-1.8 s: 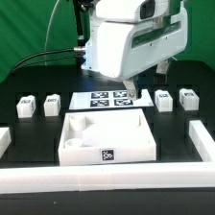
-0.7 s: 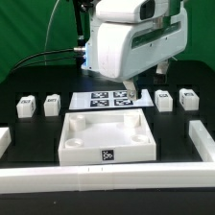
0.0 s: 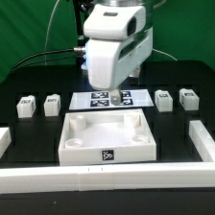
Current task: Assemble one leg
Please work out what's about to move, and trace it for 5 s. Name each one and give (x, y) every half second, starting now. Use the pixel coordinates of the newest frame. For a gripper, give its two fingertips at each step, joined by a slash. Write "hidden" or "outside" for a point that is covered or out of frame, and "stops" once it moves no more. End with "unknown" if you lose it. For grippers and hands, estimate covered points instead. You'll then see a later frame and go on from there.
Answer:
white square tabletop: (107, 137) (107, 137) (107, 137) (107, 137) (107, 137) (107, 137) (106, 135) (107, 135) (115, 138) (137, 143) (153, 146)
gripper: (118, 102)/(131, 88) (114, 102)/(128, 88) (114, 105)/(115, 92) (112, 109)/(110, 96) (112, 121)/(108, 107) (114, 120)/(112, 110) (112, 116)/(112, 114) (112, 116)/(112, 114) (122, 118)/(121, 117) (138, 123)/(138, 121) (157, 125)/(157, 124)

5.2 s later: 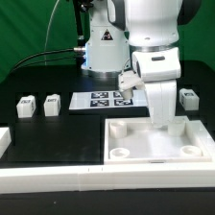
gripper: (157, 125)/(157, 124) (157, 130)/(154, 120) (158, 132)/(154, 117) (150, 104)/(147, 93) (144, 103)/(151, 92) (136, 101)/(158, 92) (146, 98)/(175, 92) (170, 92)/(198, 86) (176, 90)/(204, 84) (173, 89)/(200, 84) (178, 92)/(205, 86)

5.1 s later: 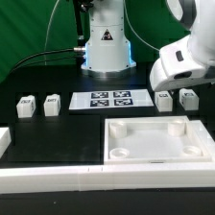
white table leg with tags: (189, 99) (189, 99) (189, 99) (189, 99) (189, 99) (189, 97) (187, 86) (186, 75) (186, 69) (188, 66) (186, 72)
gripper: (178, 92)/(205, 87) (179, 96)/(205, 90) (180, 98)/(207, 92) (179, 104)/(205, 98) (186, 102)/(198, 100) (186, 102)/(198, 99) (182, 88)/(194, 85) (179, 70)/(192, 67) (180, 74)/(194, 72) (181, 63)/(196, 60) (181, 64)/(196, 61)

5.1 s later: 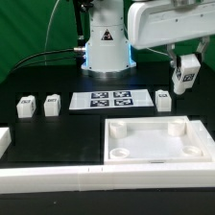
white table leg with tags: (186, 74) (187, 86) (182, 94) (180, 101) (184, 108) (188, 115) (191, 123) (193, 129) (191, 130) (190, 130) (189, 130)
gripper: (179, 67)/(194, 63) (180, 81)/(197, 77) (176, 83)/(194, 79) (176, 83)/(194, 80) (180, 92)/(198, 88) (179, 99)/(197, 96) (182, 109)/(200, 105) (183, 116)/(201, 112) (181, 116)/(199, 113) (170, 118)/(207, 111) (169, 119)/(208, 112)

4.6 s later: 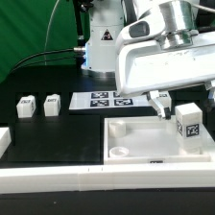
gripper: (170, 118)/(208, 111) (169, 119)/(208, 112) (168, 110)/(207, 102) (164, 115)/(203, 107) (164, 111)/(202, 100) (168, 114)/(209, 103) (171, 123)/(213, 112) (180, 122)/(203, 116) (180, 122)/(198, 117) (178, 121)/(198, 120) (186, 118)/(201, 123)

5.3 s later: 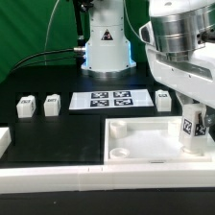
white table leg with tags: (193, 130) (188, 131) (188, 131) (188, 131) (188, 131) (188, 131) (193, 132) (189, 133) (190, 132) (193, 131) (191, 131)
gripper: (193, 117)/(204, 123) (187, 114)/(213, 126) (181, 117)/outside (166, 127)/(210, 122) (161, 129)/(204, 124) (172, 126)/outside (180, 125)/(200, 122) (179, 126)/(199, 123) (185, 123)/(201, 126) (198, 120)/(206, 127) (200, 119)/(207, 128)

